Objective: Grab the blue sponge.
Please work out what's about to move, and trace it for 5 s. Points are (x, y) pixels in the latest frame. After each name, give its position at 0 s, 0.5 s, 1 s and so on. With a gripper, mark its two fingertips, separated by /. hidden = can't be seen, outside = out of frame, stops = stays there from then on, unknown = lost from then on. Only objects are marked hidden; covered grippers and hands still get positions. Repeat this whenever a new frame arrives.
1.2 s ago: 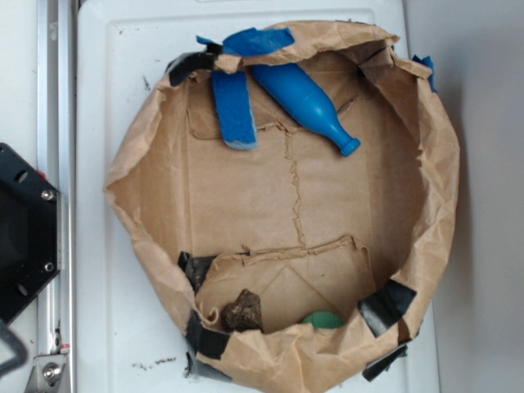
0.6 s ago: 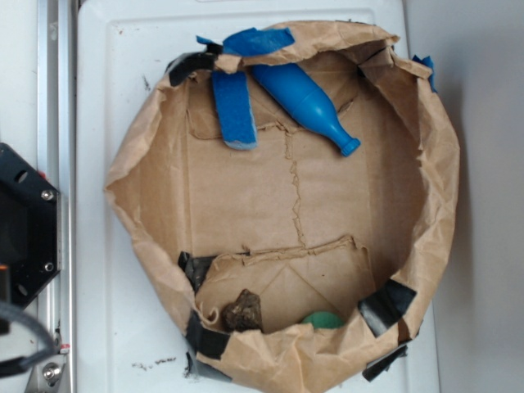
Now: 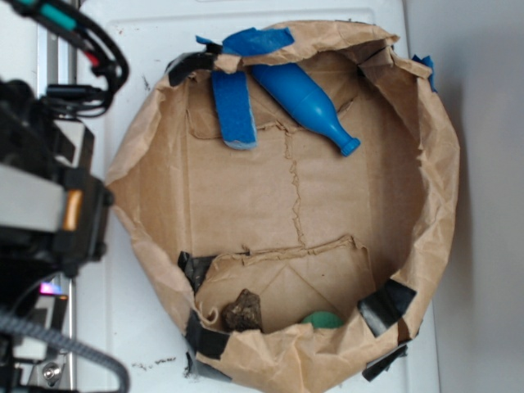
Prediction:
robot's right gripper: (78, 205)/(47, 333) (148, 218)/(104, 337) (249, 193)/(185, 286) (301, 174)/(239, 242) (297, 159)/(241, 218) (297, 159)/(241, 218) (275, 160)/(219, 213) (287, 142)/(231, 191) (281, 134)/(225, 181) (267, 134)/(210, 178) (273, 132)/(220, 177)

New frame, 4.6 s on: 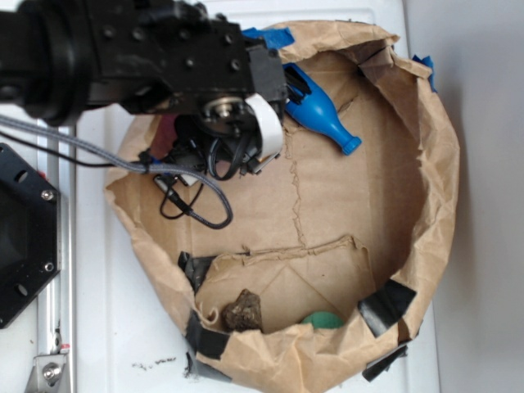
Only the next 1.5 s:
robot's right gripper: (267, 132)/(211, 177) (275, 134)/(223, 179) (269, 143)/(231, 177) (267, 145)/(231, 178)

